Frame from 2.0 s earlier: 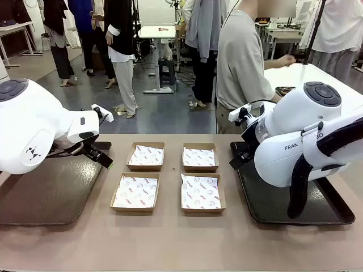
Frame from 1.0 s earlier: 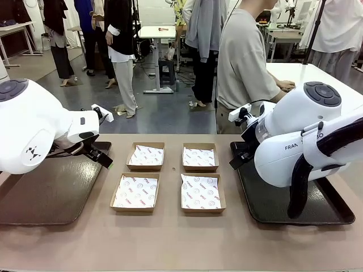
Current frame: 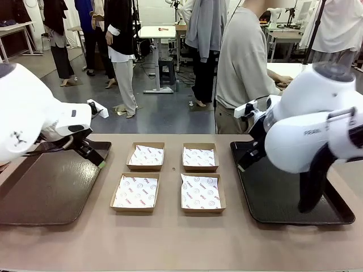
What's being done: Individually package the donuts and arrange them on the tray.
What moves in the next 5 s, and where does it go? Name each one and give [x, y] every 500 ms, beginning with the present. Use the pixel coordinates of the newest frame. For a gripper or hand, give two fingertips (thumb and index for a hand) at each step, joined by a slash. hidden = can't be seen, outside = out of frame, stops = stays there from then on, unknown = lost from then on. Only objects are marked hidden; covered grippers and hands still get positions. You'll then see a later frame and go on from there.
black serving tray: [295, 94] [285, 91] [261, 91] [237, 91] [208, 92] [185, 94] [171, 97] [169, 104] [164, 110] [163, 113] [168, 108]
yellow sprinkled donut: [282, 94] [272, 91] [249, 87] [227, 84] [200, 82] [178, 84] [164, 86] [160, 92] [154, 98] [152, 101] [156, 97]
chocolate donut: [284, 87] [274, 84] [259, 84] [244, 84] [221, 85] [200, 87] [188, 88] [187, 94] [182, 100] [180, 103] [183, 98]
red glazed donut: hidden [297, 94] [265, 92] [232, 90] [197, 89] [173, 92] [157, 95] [155, 102] [150, 109] [148, 112] [154, 108]
purple sprinkled donut: hidden [297, 86] [273, 88] [249, 89] [219, 91] [195, 94] [183, 96] [183, 103] [180, 110] [178, 113] [183, 108]
hand on the left: outside [286, 96]/[289, 100] [250, 93]/[250, 96] [214, 89]/[211, 92] [178, 87]/[174, 89] [154, 88]/[149, 90] [138, 91]/[133, 93] [133, 98]/[127, 100] [125, 105]/[119, 108] [123, 109]/[117, 111] [128, 105]/[122, 108]
hand on the right: [288, 83]/[294, 81] [285, 80]/[293, 81] [274, 84]/[280, 86] [262, 89]/[267, 92] [240, 93]/[244, 97] [219, 95]/[223, 100] [209, 97]/[214, 102] [210, 104]/[215, 108] [206, 110]/[213, 114] [205, 113]/[211, 116] [208, 108]/[214, 112]
robot's left gripper: [100, 166]/[83, 153] [68, 177]/[53, 162] [68, 178]/[54, 163] [65, 157]/[51, 160] [32, 140]/[31, 162] outside outside stops
robot's right gripper: [262, 156]/[243, 169] [301, 161]/[278, 174] [302, 161]/[279, 174] [307, 156]/[292, 150] [343, 155]/[351, 129] outside outside stops

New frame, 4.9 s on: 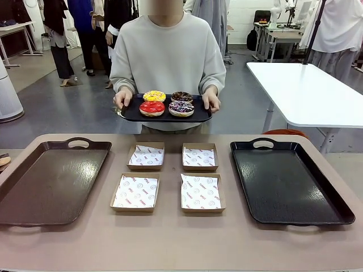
black serving tray: [166, 108] [174, 106] [178, 105] [178, 105] [179, 103] [180, 101] stops
yellow sprinkled donut: [154, 97] [161, 95] [164, 94] [165, 94] [166, 92] [167, 91] stops
chocolate donut: [181, 98] [188, 96] [191, 96] [191, 95] [192, 94] stops
red glazed donut: [152, 108] [160, 107] [163, 106] [164, 105] [164, 103] [166, 101] stops
purple sprinkled donut: [181, 109] [188, 107] [191, 106] [192, 105] [192, 103] [193, 103] stops
hand on the left: [126, 105]/[120, 108] [134, 104]/[129, 107] [138, 103]/[133, 106] [139, 101]/[134, 105] [140, 99]/[136, 103] [142, 98]/[137, 101] stops
hand on the right: [206, 108]/[213, 112] [212, 107]/[219, 109] [215, 106]/[221, 109] [215, 107]/[222, 109] [214, 104]/[221, 107] [214, 103]/[222, 107] [215, 103]/[222, 106] [217, 103]/[222, 105] stops
robot's left gripper: outside outside outside [86, 102]/[65, 121] [121, 127]/[96, 134] [129, 140]/[105, 142] [136, 150]/[114, 150] [140, 155]/[118, 155] [140, 155]/[118, 155] [140, 155]/[117, 155] [131, 158]/[127, 158]

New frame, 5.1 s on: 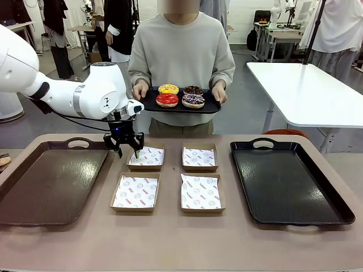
black serving tray: [180, 100] [180, 99] [179, 99] [179, 99] [180, 98] [181, 99] [181, 101] [182, 103] stops
yellow sprinkled donut: [168, 90] [168, 89] [168, 89] [167, 88] [168, 87] [167, 86] [164, 84] [161, 82] [154, 105] [144, 122] [147, 124]
red glazed donut: [167, 100] [167, 99] [167, 99] [166, 99] [167, 98] [168, 99] [169, 101] [169, 103] stops
purple sprinkled donut: [193, 101] [193, 100] [193, 100] [192, 100] [194, 99] [194, 101] [195, 103] [196, 105] stops
paper-lined cardboard box: [146, 156] [145, 156] [145, 156] [145, 157] [144, 140] [143, 130] [143, 127] [143, 123] stops
hand on the left: [143, 96]/[138, 100] [143, 96]/[139, 99] [143, 96]/[139, 99] [143, 95]/[138, 98] [144, 94]/[139, 98] [145, 92]/[142, 94] [147, 89]/[148, 89] [149, 87]/[154, 84] [141, 108]/[146, 108] [129, 118]/[135, 124] [150, 92]/[145, 95]
hand on the right: [218, 100]/[222, 103] [218, 99]/[222, 103] [217, 99]/[221, 103] [216, 100]/[221, 103] [217, 99]/[222, 103] [218, 100]/[223, 104] [219, 102]/[224, 105] [220, 105]/[225, 107] stops
robot's left gripper: [132, 158]/[127, 158] [133, 157]/[128, 157] [130, 157]/[130, 157] [130, 155]/[129, 155] [127, 138]/[127, 138] [125, 119]/[124, 119] stops

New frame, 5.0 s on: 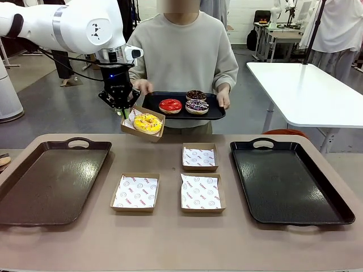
black serving tray: [183, 105] [180, 106] [178, 107] [181, 104] [183, 101] [183, 100] [180, 101] [178, 101] stops
yellow sprinkled donut: [147, 124] [147, 124] [142, 124] [114, 124] [86, 133] [73, 143] [71, 145] [71, 146] [69, 148] [59, 157] [59, 158]
chocolate donut: [196, 96] [192, 97] [190, 98] [192, 95] [195, 94] [196, 93] [193, 93] [191, 92] stops
red glazed donut: [170, 106] [167, 107] [164, 106] [167, 103] [170, 101] [170, 100] [167, 100] [165, 100] stops
purple sprinkled donut: [197, 107] [194, 107] [192, 107] [194, 104] [196, 101] [197, 100] [193, 101] [192, 101] stops
paper-lined cardboard box: [143, 124] [143, 124] [137, 123] [108, 123] [80, 132] [66, 141] [64, 144] [64, 145] [62, 147] [53, 155] [52, 157]
hand on the left: [150, 92]/[145, 95] [144, 98]/[139, 100] [139, 103]/[135, 104] [142, 100]/[138, 104] [145, 97]/[140, 102] [146, 96]/[141, 100] [143, 96]/[138, 100] [141, 96]/[137, 100] stops
hand on the right: [221, 106]/[226, 109] [218, 106]/[223, 109] [216, 106]/[221, 108] [218, 103]/[223, 106] [221, 101]/[225, 104] [220, 100]/[225, 103] [217, 101]/[222, 104] [216, 100]/[221, 103] stops
robot's left gripper: [126, 117]/[125, 117] [126, 117]/[125, 117] [125, 117]/[125, 117] [98, 114]/[98, 114] [57, 129]/[57, 129] [47, 138]/[46, 138] [45, 143]/[44, 143] [45, 142]/[44, 142] [45, 143]/[44, 143] [33, 153]/[33, 153] [33, 157]/[32, 157]
robot's right gripper: outside outside outside [331, 146]/[319, 121] [293, 125]/[271, 108] [256, 135]/[231, 127] [249, 137]/[223, 130] [249, 137]/[223, 130] [248, 138]/[223, 131] [235, 137]/[211, 135] [231, 140]/[208, 138]

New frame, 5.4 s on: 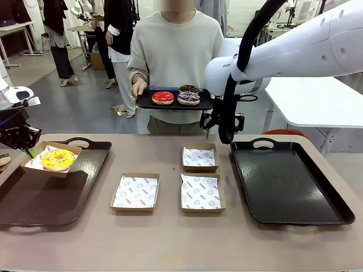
yellow sprinkled donut: [58, 160] [59, 159] [64, 156] [67, 156] [69, 157] [67, 160] stops
paper-lined cardboard box: [51, 159] [52, 159] [57, 156] [61, 155] [62, 157] [63, 160] stops
paper-lined cardboard box: [200, 157] [200, 157] [200, 157] [200, 157] [200, 157] [200, 157] [199, 157] [199, 156] [200, 142] [201, 129] [200, 123]
hand on the left: [140, 94]/[135, 97] [140, 94]/[135, 97] [140, 94]/[135, 97] [140, 94]/[135, 97] [140, 94]/[135, 97] [140, 94]/[135, 97] [140, 94]/[134, 97] [139, 94]/[134, 97] [143, 87]/[142, 86] [147, 80]/[151, 76] [165, 86]/[172, 83]
robot's left gripper: [33, 157]/[33, 157] [34, 157]/[34, 157] [40, 154]/[40, 154] [44, 154]/[44, 154] [46, 157]/[45, 157] [54, 153]/[36, 157] [55, 152]/[32, 156] [55, 148]/[31, 153] [37, 123]/[20, 141] outside outside
robot's right gripper: [230, 140]/[207, 138] [227, 142]/[204, 139] [227, 149]/[204, 147] [226, 154]/[203, 152] [221, 157]/[207, 156] [218, 159]/[210, 158] [214, 159]/[213, 159] [214, 158]/[214, 158] [223, 131]/[223, 131] [223, 123]/[222, 123] [218, 118]/[218, 118]

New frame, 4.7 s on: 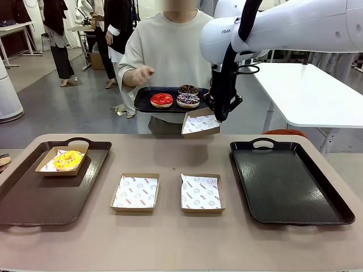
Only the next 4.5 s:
black serving tray: [175, 100] [174, 101] [175, 102] [176, 103] [177, 104] [176, 104] [172, 106] [170, 107] [170, 106] [174, 104]
chocolate donut: [188, 91] [188, 92] [191, 101] [194, 112] [197, 122] [197, 122] [197, 122] [197, 122] [199, 120] [234, 118]
red glazed donut: [162, 100] [161, 102] [162, 103] [163, 105] [164, 105] [162, 105] [159, 106] [157, 107] [157, 106] [161, 104]
paper-lined cardboard box: [201, 123] [199, 122] [199, 123] [199, 123] [199, 123] [199, 123] [199, 123] [199, 123] [203, 121] [239, 118]
hand on the left: [149, 78]/[154, 71] [176, 92]/[184, 91] [184, 106]/[193, 105] [188, 120]/[197, 118] [188, 127]/[197, 124] [157, 106]/[159, 109] [134, 102]/[129, 108] [133, 104]/[128, 108] [133, 104]/[128, 108] [137, 101]/[132, 105]
robot's left gripper: outside outside outside outside outside outside outside outside outside [0, 118]/outside
robot's right gripper: [220, 121]/[220, 121] [218, 120]/[218, 119] [218, 121]/[218, 121] [218, 121]/[218, 121] [218, 121]/[218, 121] [218, 121]/[218, 121] [218, 121]/[218, 121] [218, 121]/[218, 121] [219, 118]/[219, 118] [260, 112]/[260, 112]

